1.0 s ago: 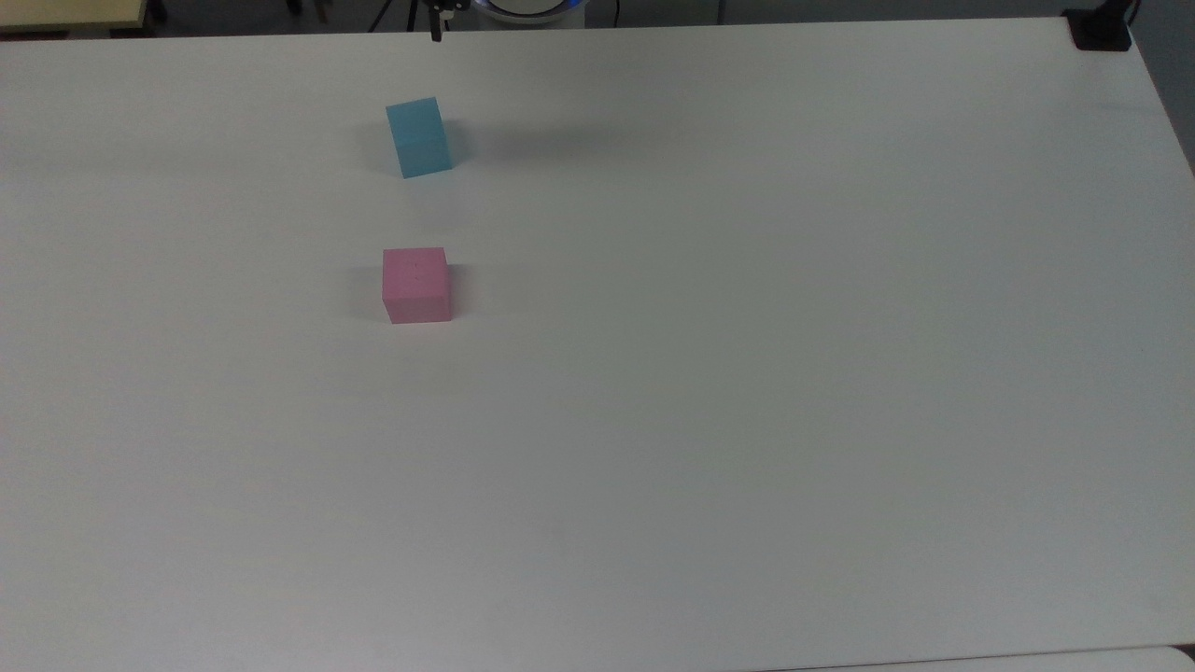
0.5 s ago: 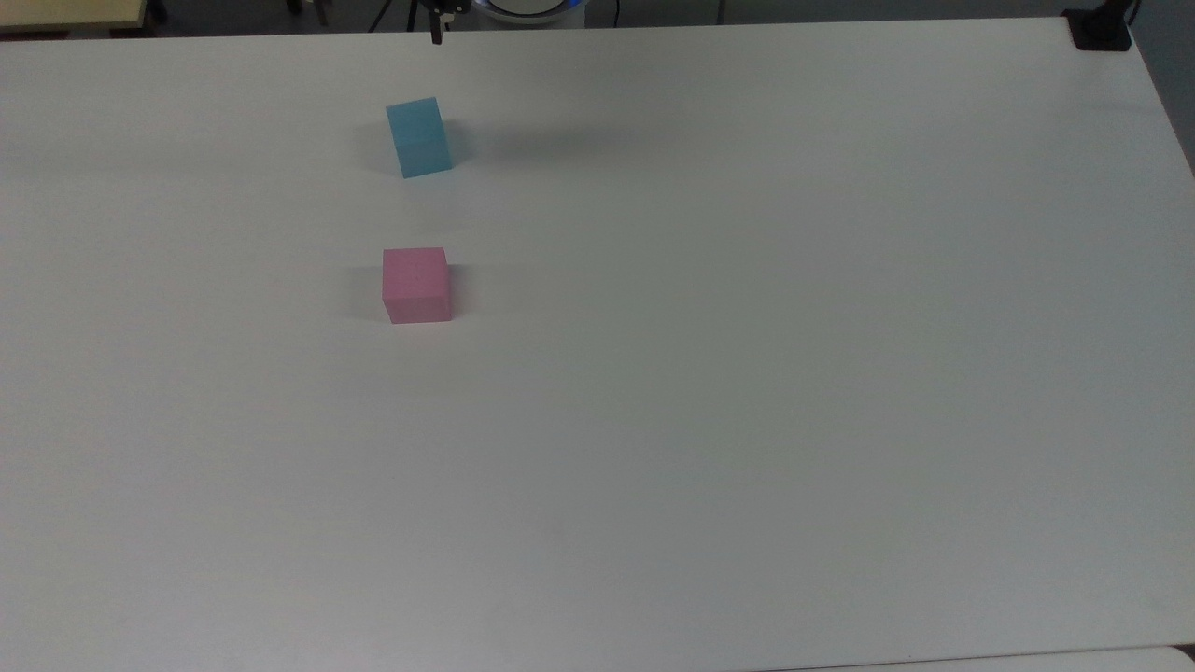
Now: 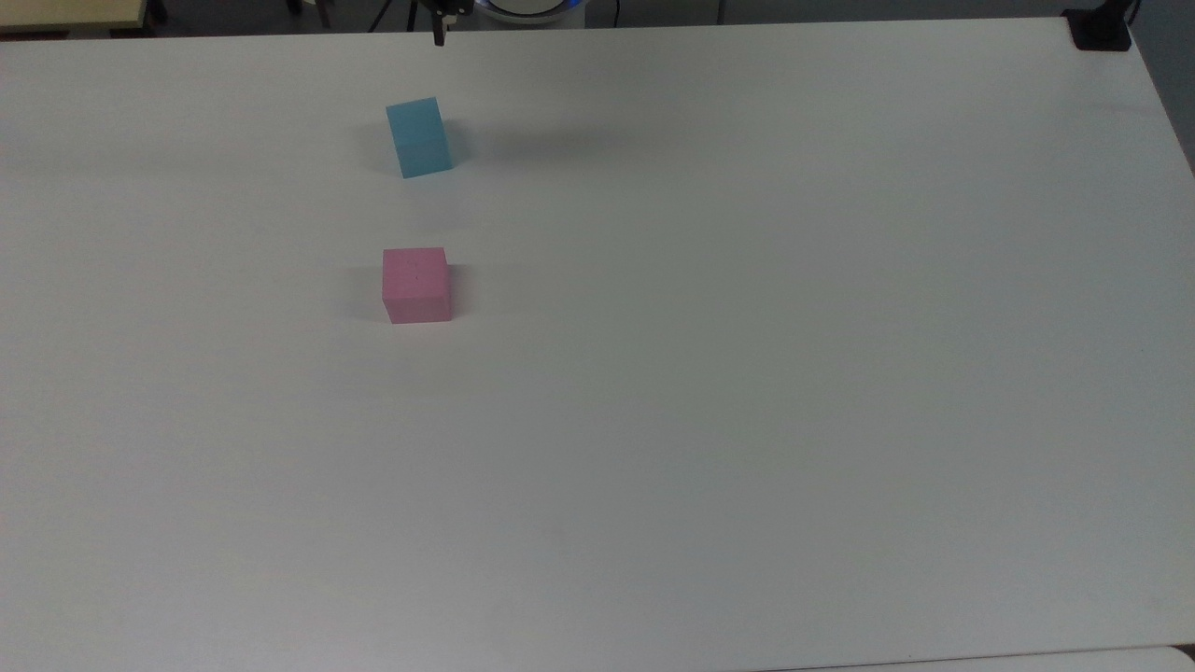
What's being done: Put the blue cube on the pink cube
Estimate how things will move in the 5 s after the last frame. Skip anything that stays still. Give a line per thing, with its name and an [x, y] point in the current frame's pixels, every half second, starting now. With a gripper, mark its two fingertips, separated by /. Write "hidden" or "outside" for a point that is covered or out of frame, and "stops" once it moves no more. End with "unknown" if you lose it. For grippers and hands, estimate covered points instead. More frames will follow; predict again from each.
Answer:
blue cube: [418, 136] [418, 136] [418, 136] [417, 125] [424, 123] [424, 123] [421, 119] [407, 135] [385, 208] [394, 246] [409, 252]
black robot gripper: [327, 28]/[439, 45] [376, 102]/[475, 113] [387, 144]/[482, 141] [368, 145]/[457, 128] [363, 133]/[447, 113] [378, 128]/[457, 106] [387, 125]/[455, 110] [373, 138]/[436, 127] [351, 208]/[417, 203] [360, 244]/[426, 242] [372, 250]/[439, 249]

